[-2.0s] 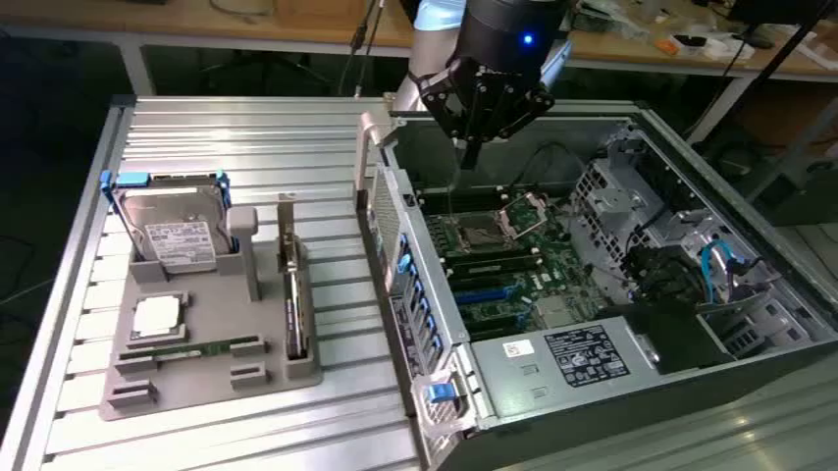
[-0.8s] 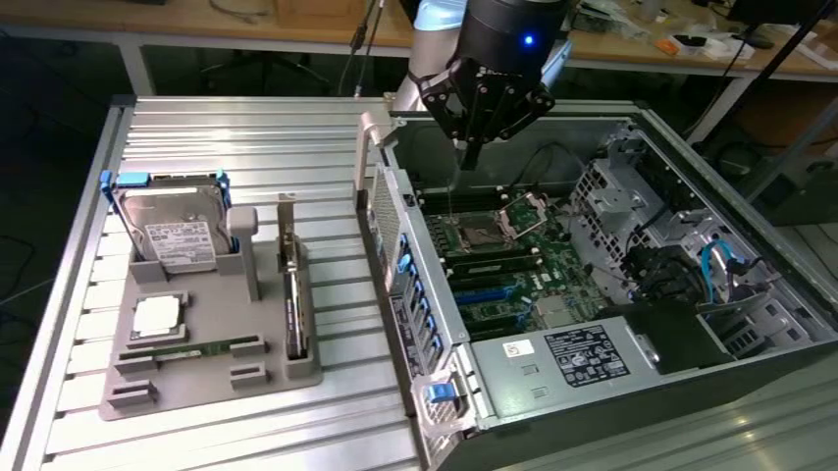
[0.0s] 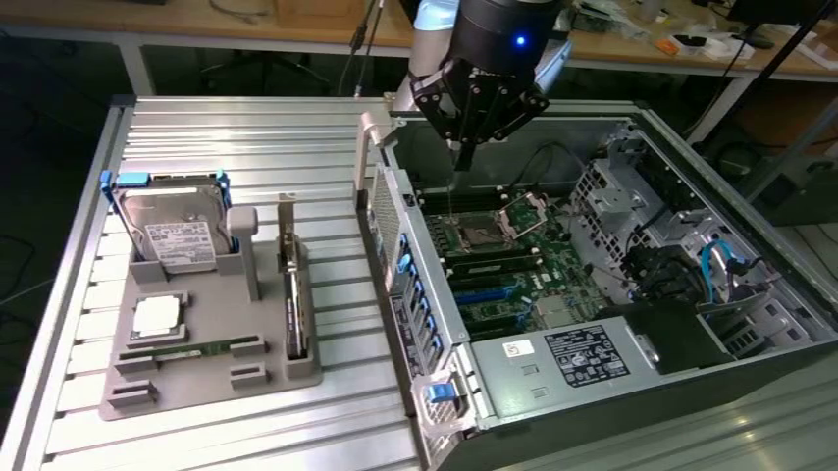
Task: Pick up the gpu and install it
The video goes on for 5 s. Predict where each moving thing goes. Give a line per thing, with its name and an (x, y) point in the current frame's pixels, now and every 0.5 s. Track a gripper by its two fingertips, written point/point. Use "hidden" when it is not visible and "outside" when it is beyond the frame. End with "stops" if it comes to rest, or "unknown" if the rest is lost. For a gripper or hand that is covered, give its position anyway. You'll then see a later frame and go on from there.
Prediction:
gripper: (458, 165)/(457, 165) (449, 166)/(448, 166) (441, 167)/(441, 167) (435, 168)/(434, 168) (427, 169)/(427, 169) (421, 170)/(420, 170) (416, 170)/(415, 170) (411, 171)/(410, 171) (407, 171)/(406, 171) (403, 172)/(402, 172) (396, 173)/(396, 173)

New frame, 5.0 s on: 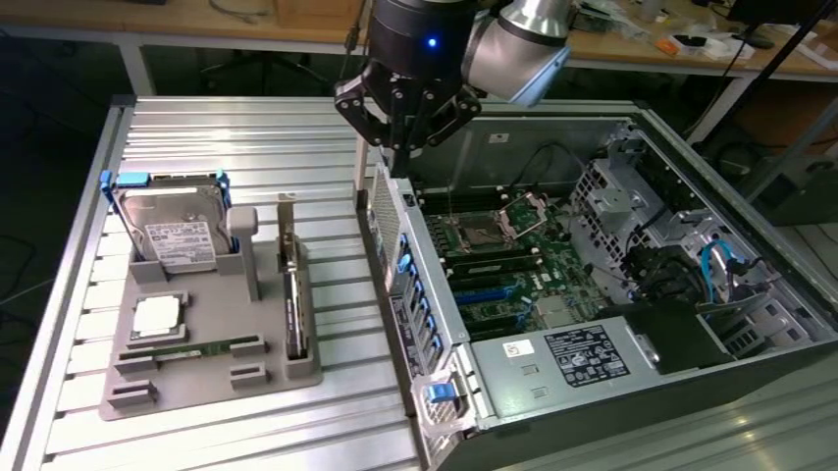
gripper: (396, 173)/(396, 173) (391, 173)/(390, 173) (384, 174)/(383, 174) (378, 175)/(377, 175) (373, 175)/(372, 175) (368, 176)/(367, 176) (363, 177)/(362, 177) (359, 177)/(358, 177) (353, 178)/(352, 178) (348, 179)/(347, 179) (343, 180)/(342, 180)

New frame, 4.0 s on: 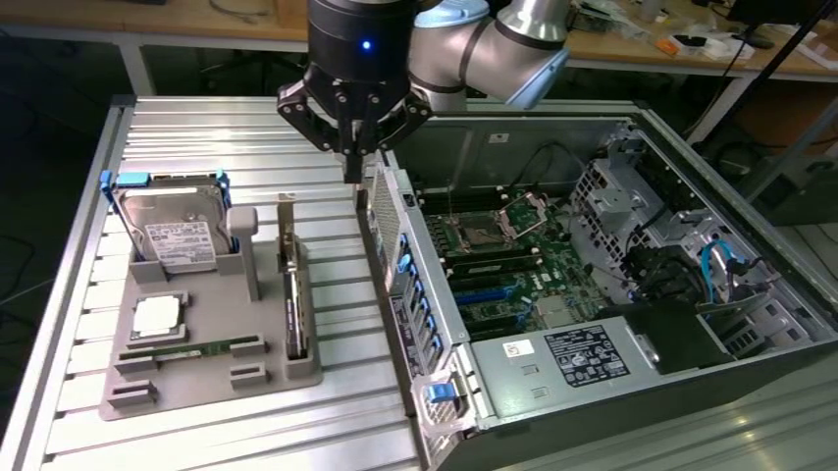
gripper: (353, 178)/(352, 178) (348, 179)/(347, 179) (343, 180)/(342, 180) (337, 180)/(337, 180) (332, 181)/(332, 181) (327, 182)/(326, 182) (322, 183)/(321, 183) (317, 184)/(316, 184) (312, 184)/(312, 184) (308, 185)/(307, 185) (303, 186)/(303, 186)

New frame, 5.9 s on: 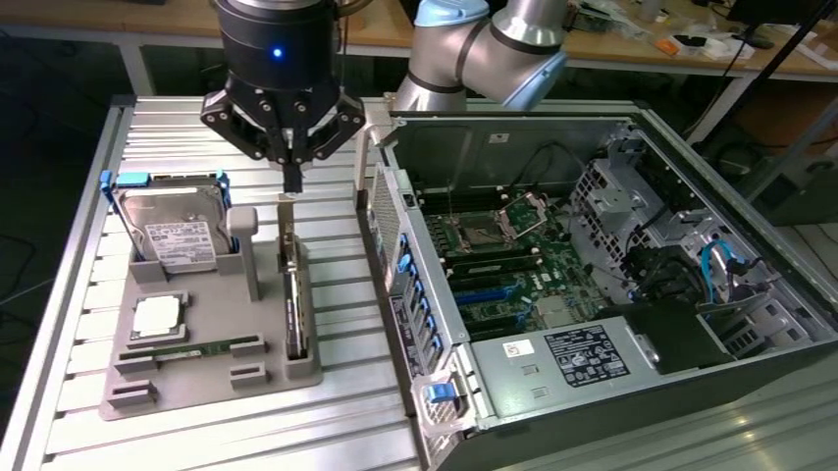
gripper: (295, 187)/(294, 187) (292, 188)/(291, 188) (291, 188)/(290, 188) (291, 188)/(290, 188) (291, 188)/(290, 188) (296, 188)/(295, 188) (300, 199)/(299, 199) (301, 211)/(300, 211) (301, 216)/(301, 216) stops

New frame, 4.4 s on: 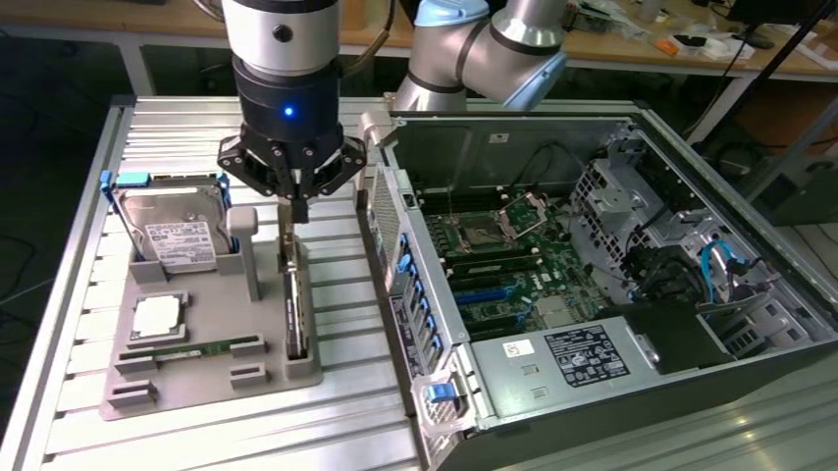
gripper: (302, 218)/(301, 218) (302, 222)/(301, 222) (301, 227)/(300, 227) (301, 229)/(300, 229) (307, 229)/(294, 229) (313, 228)/(287, 229) (313, 228)/(287, 229) (313, 228)/(287, 229) (313, 228)/(287, 229) (313, 236)/(287, 237) (314, 244)/(288, 245)

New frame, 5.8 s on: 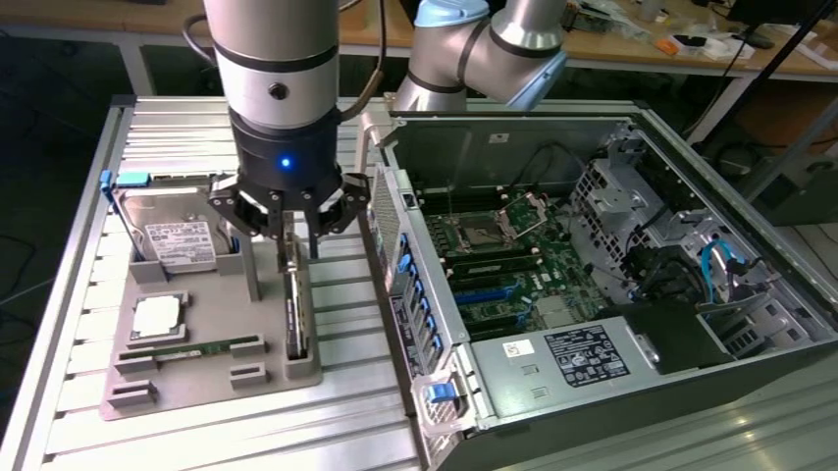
gripper: (314, 253)/(287, 255) (310, 261)/(283, 263) (309, 267)/(283, 269) (308, 271)/(282, 273) (308, 271)/(281, 273) (316, 270)/(272, 274) (316, 277)/(272, 280) (316, 284)/(273, 288) (316, 290)/(273, 294) stops

